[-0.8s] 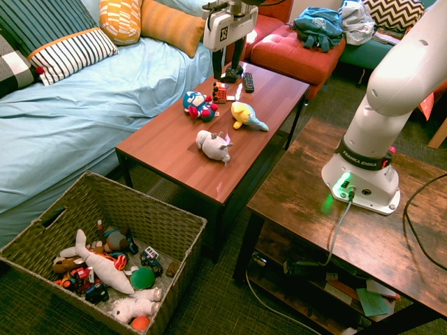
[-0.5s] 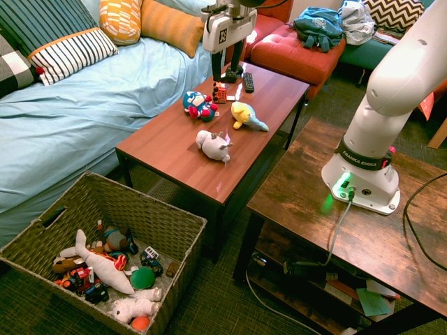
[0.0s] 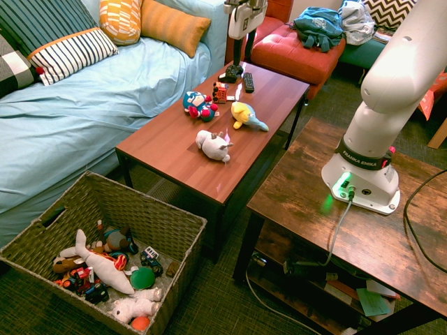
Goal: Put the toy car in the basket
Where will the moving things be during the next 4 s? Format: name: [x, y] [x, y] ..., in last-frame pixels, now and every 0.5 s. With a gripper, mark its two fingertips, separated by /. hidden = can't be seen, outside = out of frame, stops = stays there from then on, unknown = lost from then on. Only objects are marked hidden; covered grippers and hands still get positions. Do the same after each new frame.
orange toy truck: [220, 93] [220, 93] [220, 93] [220, 93] [220, 93] [219, 91] [221, 72] [188, 105] [160, 133]
robot gripper: [235, 67]/[247, 58] [231, 82]/[232, 71] [229, 89]/[228, 78] [227, 95]/[226, 84] [226, 100]/[223, 91] [227, 94]/[225, 89] [230, 77]/[226, 70] [203, 110]/[194, 100] [179, 138]/[166, 126]

